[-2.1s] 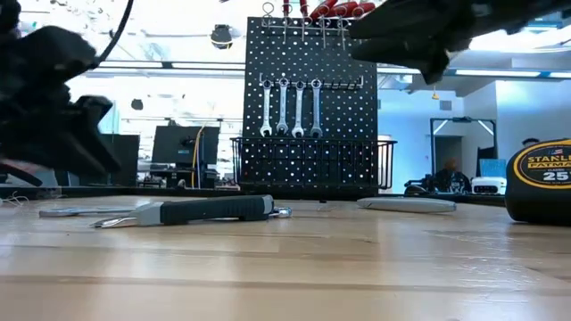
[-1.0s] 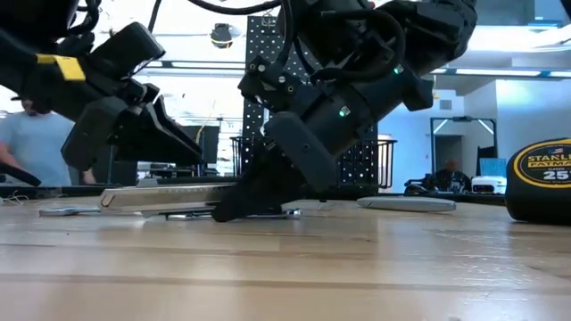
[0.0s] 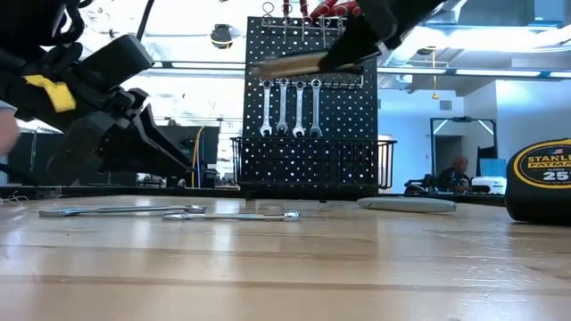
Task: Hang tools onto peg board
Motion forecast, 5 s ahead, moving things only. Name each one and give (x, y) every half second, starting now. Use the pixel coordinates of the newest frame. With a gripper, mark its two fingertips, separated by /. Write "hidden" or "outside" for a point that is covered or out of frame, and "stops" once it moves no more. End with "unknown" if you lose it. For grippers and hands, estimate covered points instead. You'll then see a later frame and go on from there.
black utility knife: (309, 65) (324, 123) (330, 149) (333, 166) (335, 180) (335, 180) (335, 180) (335, 180) (335, 180) hidden hidden
silver combination wrench: (231, 216) (231, 216) (231, 216) (231, 216) (231, 216) (231, 216) (231, 216) (242, 216) (216, 215) (216, 215) (232, 217)
robot's left gripper: (188, 161)/(187, 171) (188, 162)/(186, 171) (188, 162)/(186, 172) (188, 162)/(186, 172) (171, 178)/(153, 190) (244, 207)/(226, 223) (254, 237)/(252, 243) (255, 258)/(254, 260) (252, 204)/(251, 204) (232, 179)/(232, 179) (217, 183)/(217, 183)
robot's right gripper: (320, 79)/(324, 78) (326, 127)/(330, 129) (331, 150)/(337, 152) (332, 127)/(339, 131) (330, 26)/(333, 38) outside/(336, 22) (315, 26)/(320, 49) (315, 27)/(320, 49) (305, 159)/(321, 164) (266, 225)/(285, 215) (276, 267)/(281, 261)

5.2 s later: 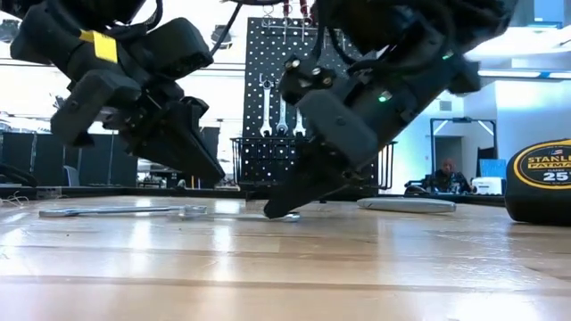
silver combination wrench: (238, 218) (266, 218) (266, 218) (266, 218) (268, 216) (293, 179) (307, 200) (312, 225) (312, 220) (310, 217) (309, 222)
robot's left gripper: (220, 180)/(219, 181) (225, 180)/(217, 185) (224, 182)/(216, 186) (224, 181)/(217, 185) (226, 180)/(218, 184) (241, 162)/(235, 165) (251, 147)/(244, 150) (257, 154)/(251, 155) (259, 151)/(253, 151) (256, 136)/(251, 136) (258, 134)/(253, 129)
robot's right gripper: (286, 251)/(287, 250) (293, 192)/(293, 192) (319, 167)/(324, 165) (308, 247)/(316, 234) (336, 268)/(337, 263) (340, 188)/(339, 188) (354, 103)/(354, 103) (365, 160)/(349, 165) (377, 266)/(358, 256) (349, 244)/(347, 244) (333, 165)/(330, 167)

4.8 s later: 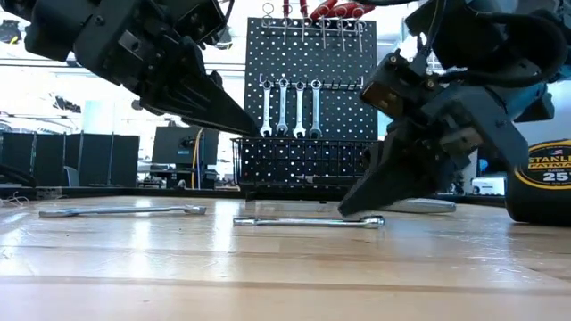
silver combination wrench: (309, 222) (309, 222) (309, 222) (302, 221) (285, 220) (278, 220) (275, 220) stops
robot's right gripper: (336, 218)/(335, 218) (391, 164)/(380, 168) (410, 240)/(400, 239) (388, 252)/(377, 243) (363, 256)/(359, 247) (352, 244)/(347, 232) (336, 233)/(331, 220) (328, 227)/(322, 217) (321, 217)/(314, 209) (314, 231)/(306, 223) (312, 247)/(305, 239)

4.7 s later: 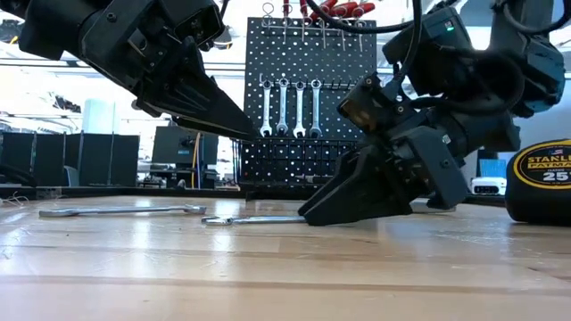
silver combination wrench: (271, 219) (271, 219) (305, 218) (310, 218) (310, 218) (308, 218) (301, 215) (295, 211) (291, 213) (287, 216) (285, 216)
robot's left gripper: (254, 138)/(251, 133) (251, 139)/(248, 133) (242, 151)/(239, 148) (242, 150)/(238, 147) (245, 145)/(242, 141) (243, 163)/(239, 164) (258, 200)/(254, 210) (262, 189)/(256, 202) (243, 227)/(238, 234) (244, 229)/(240, 233) (251, 177)/(247, 178)
robot's right gripper: (311, 247)/(303, 236) (318, 258)/(313, 250) (329, 223)/(329, 223) (345, 139)/(344, 139) (395, 202)/(385, 198) (371, 257)/(367, 246) (376, 258)/(374, 254) (375, 248)/(373, 246) (373, 245)/(372, 244) (327, 203)/(327, 203) (341, 231)/(341, 231)

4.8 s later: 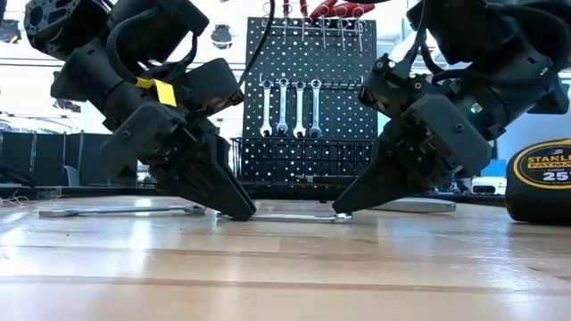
silver combination wrench: (285, 218) (287, 214) (288, 210) (287, 210) (286, 203) (287, 168) (287, 133) hidden hidden hidden (309, 38)
robot's left gripper: (247, 217)/(243, 221) (243, 171)/(236, 173) (253, 204)/(245, 201) (246, 216)/(237, 204) (261, 228)/(256, 220) (242, 235)/(241, 235) (277, 156)/(277, 156) (248, 36)/(248, 36) (252, 0)/outside outside (254, 56)/(251, 44)
robot's right gripper: (339, 230)/(339, 229) (342, 232)/(342, 232) (341, 232)/(341, 232) (341, 232)/(341, 232) (342, 233)/(342, 233) (342, 219)/(342, 219) (384, 144)/(381, 145) (299, 83)/(304, 94) outside/(268, 3) outside (322, 24)/(323, 25)

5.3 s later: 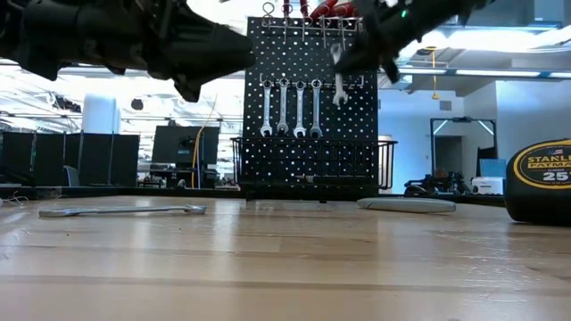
silver combination wrench: (338, 75) (334, 100) (332, 94) (331, 96) (332, 102) (333, 104) stops
robot's left gripper: (255, 61)/(253, 50) (254, 68)/(251, 57) (254, 69)/(251, 58) (254, 69)/(251, 59) (254, 69)/(251, 59) (254, 69)/(251, 59) (250, 73)/(247, 64) (176, 137)/(173, 139) (161, 178)/(162, 179) (170, 200)/(167, 201) (166, 217)/(163, 218)
robot's right gripper: (332, 74)/(332, 75) (328, 100)/(329, 100) (325, 90)/(326, 91) (328, 95)/(329, 96) (327, 101)/(328, 102) (328, 99)/(333, 106) (347, 80)/(352, 88) (385, 19)/(383, 30) outside outside outside

